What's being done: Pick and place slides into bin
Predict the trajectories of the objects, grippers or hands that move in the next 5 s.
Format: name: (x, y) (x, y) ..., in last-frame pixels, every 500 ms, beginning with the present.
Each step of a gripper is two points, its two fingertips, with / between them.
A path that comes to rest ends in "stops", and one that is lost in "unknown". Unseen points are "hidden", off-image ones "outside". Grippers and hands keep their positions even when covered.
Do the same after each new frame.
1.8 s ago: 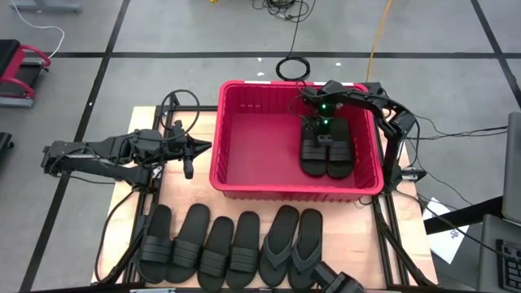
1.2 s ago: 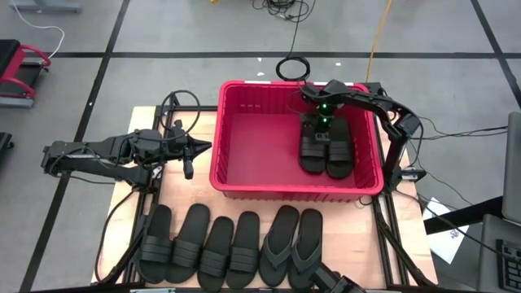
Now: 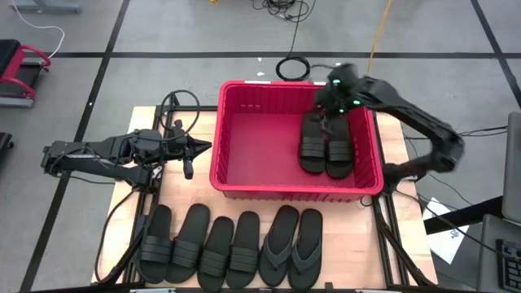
robot's left gripper: (212, 144)/(212, 145) (212, 142)/(212, 144) (213, 142)/(214, 143) (213, 163)/(213, 164) stops
robot's right gripper: (310, 119)/(311, 112) (320, 139)/(320, 139) (321, 175)/(321, 175) (297, 217)/(297, 216) (340, 244)/(335, 238) (337, 251)/(328, 239) (323, 256)/(313, 244) (316, 260)/(308, 248) (314, 258)/(307, 246) (315, 262)/(308, 252) (316, 267)/(316, 267)

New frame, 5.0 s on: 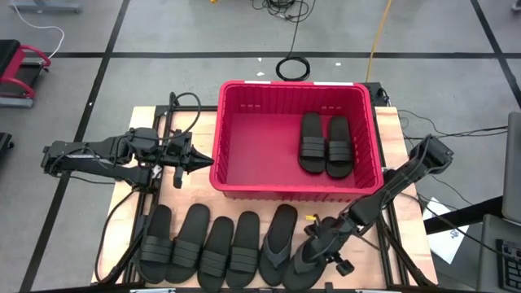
black flip-flop with grey strap: (311, 255) (316, 239) (320, 164) (308, 124) (295, 127) (290, 137) (284, 147) (283, 146) (283, 149) stops
robot's right gripper: (316, 267)/(316, 267) (325, 261)/(325, 261) (327, 160)/(327, 160) (315, 124)/(315, 124) (291, 132)/(291, 132) (283, 139)/(283, 139) (288, 150)/(288, 150) (286, 145)/(286, 145) (290, 152)/(290, 152) (291, 152)/(291, 152) (289, 153)/(286, 150)

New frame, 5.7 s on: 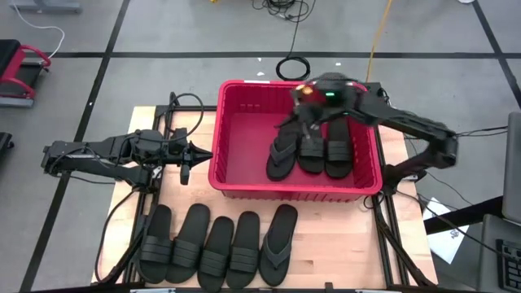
black flip-flop with grey strap: (278, 246) (278, 246) (278, 246) (278, 246) (278, 246) (278, 246) (282, 248) (288, 254) (299, 220) (315, 147) (306, 116)
robot's left gripper: (213, 154)/(213, 156) (213, 156)/(213, 157) (213, 161)/(213, 162) (212, 163)/(212, 163) (212, 166)/(212, 167) (212, 167)/(212, 168) (211, 167)/(211, 168) (211, 166)/(211, 167) (211, 166)/(211, 167) (212, 166)/(212, 167) (213, 159)/(213, 160)
robot's right gripper: (279, 131)/(278, 127) (315, 181)/(315, 181) (318, 218)/(312, 212) (289, 232)/(282, 221) (288, 255)/(280, 245) (286, 256)/(279, 246) (292, 264)/(286, 257) (290, 271)/(290, 270) (310, 248)/(310, 248) (328, 143)/(328, 143) (313, 133)/(313, 133)

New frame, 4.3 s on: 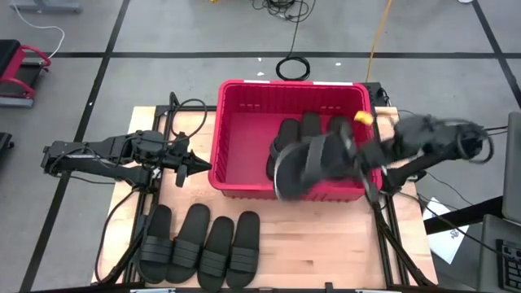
black flip-flop with grey strap: (316, 164) (314, 123) (282, 121) (262, 130) (256, 139) (253, 145) stops
robot's right gripper: (324, 173)/(324, 173) (324, 121)/(324, 121) (286, 134)/(286, 134) (263, 147)/(263, 147) (257, 148)/(257, 148) (258, 150)/(258, 150) (261, 150)/(261, 150) (259, 149)/(256, 147) (256, 139)/(252, 134) (264, 127)/(264, 126) (296, 149)/(296, 149)

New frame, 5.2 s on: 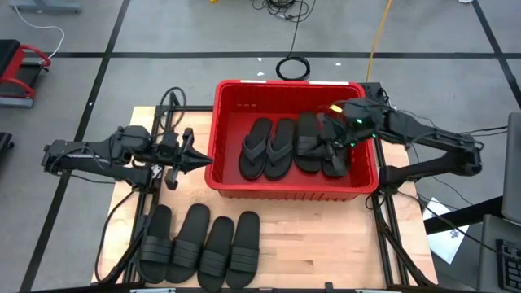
black slide sandal: (243, 251) (243, 251) (243, 251) (243, 251) (243, 251) (243, 251) (244, 253) (246, 257) (247, 260) (254, 208) (262, 143)
robot's left gripper: (211, 160)/(211, 162) (213, 161)/(213, 162) (220, 206)/(220, 207) (228, 240)/(228, 241) (239, 247)/(236, 256) (241, 246)/(237, 258) (241, 249)/(236, 260) (241, 256)/(240, 258) (241, 278)/(241, 278) (253, 229)/(253, 229) (262, 136)/(262, 136)
robot's right gripper: (305, 153)/(305, 153) (323, 165)/(323, 165) (325, 162)/(325, 162) (326, 152)/(326, 152) (332, 153)/(332, 153) (333, 153)/(333, 153) (333, 153)/(333, 153) (333, 153)/(333, 153) (333, 154)/(333, 154) (334, 158)/(334, 158) (323, 129)/(321, 122)

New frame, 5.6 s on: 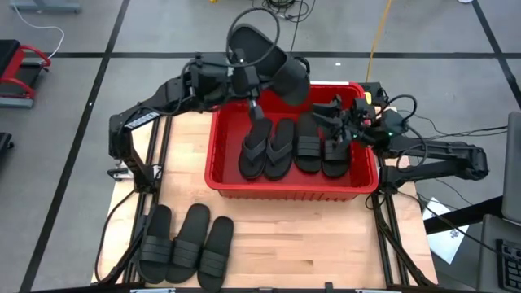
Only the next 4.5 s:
black slide sandal: (272, 64) (286, 69) (288, 64) (288, 63) (290, 63) (290, 62) (290, 61) (290, 59) (288, 56) (286, 54)
robot's left gripper: (275, 80)/(275, 80) (293, 87)/(293, 87) (290, 80)/(290, 80) (293, 88)/(293, 88) (295, 92)/(295, 92) stops
robot's right gripper: (314, 112)/(313, 103) (311, 99)/(312, 92) (313, 96)/(315, 89) (318, 90)/(321, 83) (318, 94)/(320, 86) (319, 89)/(322, 81) (324, 88)/(327, 76) (315, 97)/(317, 83) (312, 88)/(319, 75) (301, 83)/(306, 70)

